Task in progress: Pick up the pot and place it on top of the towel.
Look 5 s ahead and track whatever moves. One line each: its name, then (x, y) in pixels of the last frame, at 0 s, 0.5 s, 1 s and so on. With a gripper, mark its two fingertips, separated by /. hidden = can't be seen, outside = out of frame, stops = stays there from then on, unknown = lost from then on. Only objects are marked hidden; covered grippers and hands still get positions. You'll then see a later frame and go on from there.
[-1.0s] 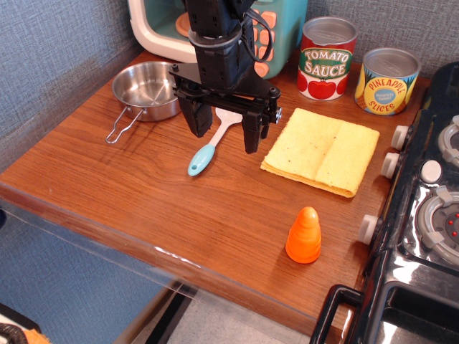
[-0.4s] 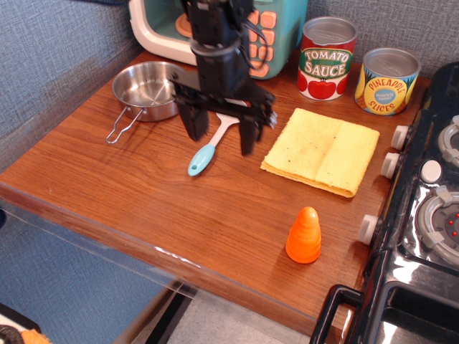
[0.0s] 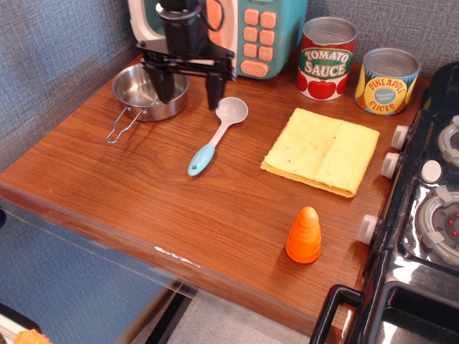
small steel pot with wire handle: (150, 93) (150, 93) (150, 93) (149, 95) (133, 100) (213, 82) (277, 102) (300, 129) (298, 135) (301, 137) (308, 139)
black robot gripper: (165, 101)/(214, 109) (165, 100)/(211, 108) (163, 107)/(206, 116) (171, 109)/(191, 117) (162, 107)/(175, 112) (247, 98)/(259, 102) (310, 124)/(321, 129) (330, 151)/(340, 157) (329, 155)/(341, 162) (328, 151)/(342, 158) (312, 128)/(350, 142)

